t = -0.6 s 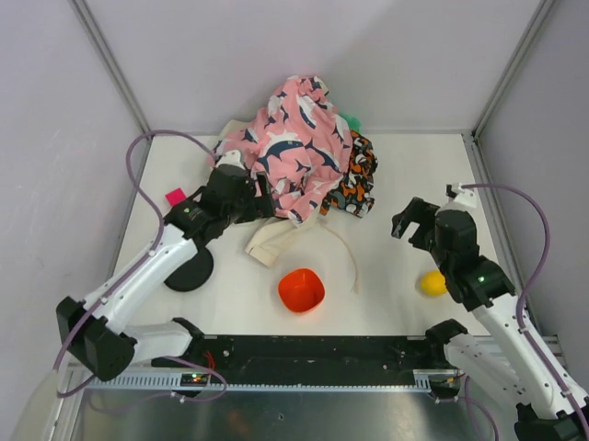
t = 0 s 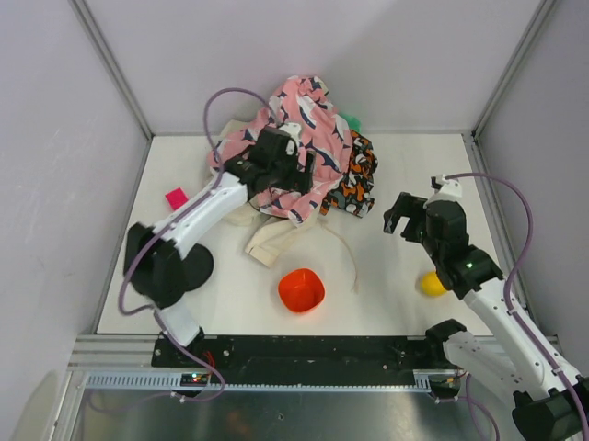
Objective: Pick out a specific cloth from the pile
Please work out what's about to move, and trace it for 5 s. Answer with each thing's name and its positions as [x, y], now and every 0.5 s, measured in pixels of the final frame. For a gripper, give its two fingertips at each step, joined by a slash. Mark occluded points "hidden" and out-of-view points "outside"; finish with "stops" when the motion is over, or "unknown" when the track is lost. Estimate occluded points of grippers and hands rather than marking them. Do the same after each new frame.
pink patterned cloth: [293, 149] [286, 146] [275, 137] [244, 101] [235, 121] [236, 130] stops
orange-black camouflage cloth: [352, 176] [352, 174] [343, 165] [283, 130] [282, 159] [292, 166] [292, 166] [289, 165] [288, 165] [294, 171] [294, 171]
beige cloth: [263, 202] [265, 200] [263, 193] [236, 168] [237, 185] [238, 198] stops
orange drawstring cloth: hidden hidden hidden [318, 164] [318, 164] [318, 164] [318, 164] [322, 158] [362, 131] [423, 117] [430, 162]
left gripper: [310, 153]/[306, 190] [328, 154]/[319, 186] [329, 146]/[316, 172] [237, 97]/[228, 114] [253, 113]/[246, 132] [262, 110]/[267, 143] [244, 126]/[254, 164] [241, 151]/[251, 187] [240, 155]/[252, 191] [243, 158]/[254, 193] [244, 161]/[255, 196]
right gripper: [387, 231]/[405, 238] [389, 229]/[406, 236] [389, 227]/[406, 234] [382, 226]/[400, 232] [375, 218]/[391, 225] [346, 182]/[361, 188] [320, 154]/[334, 161] [329, 144]/[335, 149] [375, 92]/[379, 98] [443, 83]/[448, 90] [444, 143]/[450, 150]

